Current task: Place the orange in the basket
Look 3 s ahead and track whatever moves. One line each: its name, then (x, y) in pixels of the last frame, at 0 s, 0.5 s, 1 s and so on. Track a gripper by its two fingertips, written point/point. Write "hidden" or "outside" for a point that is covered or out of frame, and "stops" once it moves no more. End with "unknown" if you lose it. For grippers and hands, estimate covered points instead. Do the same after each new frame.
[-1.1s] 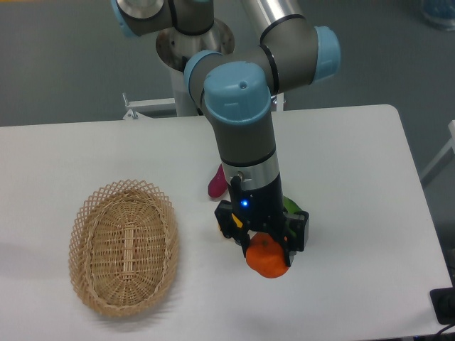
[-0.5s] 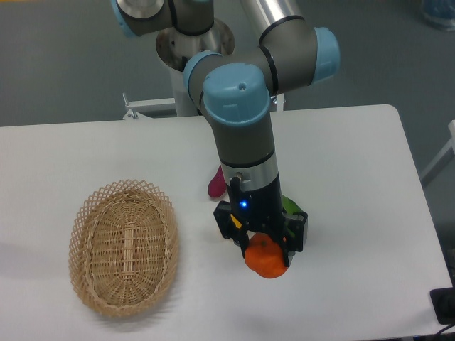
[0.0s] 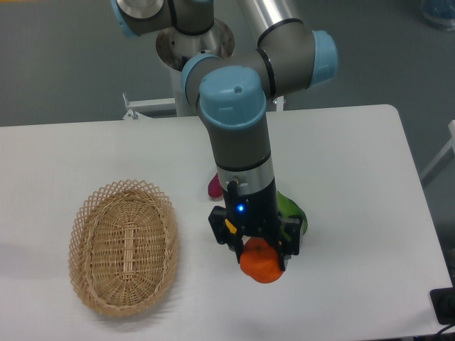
orange: (261, 261) (222, 249) (162, 239) (130, 241) (126, 245) (129, 249) (129, 249)
gripper: (283, 265)/(245, 259) (244, 262)/(205, 261) (172, 236)/(141, 231) (142, 245)/(113, 240) (141, 248)/(111, 242) (141, 252)/(104, 244) (143, 254)/(104, 247)

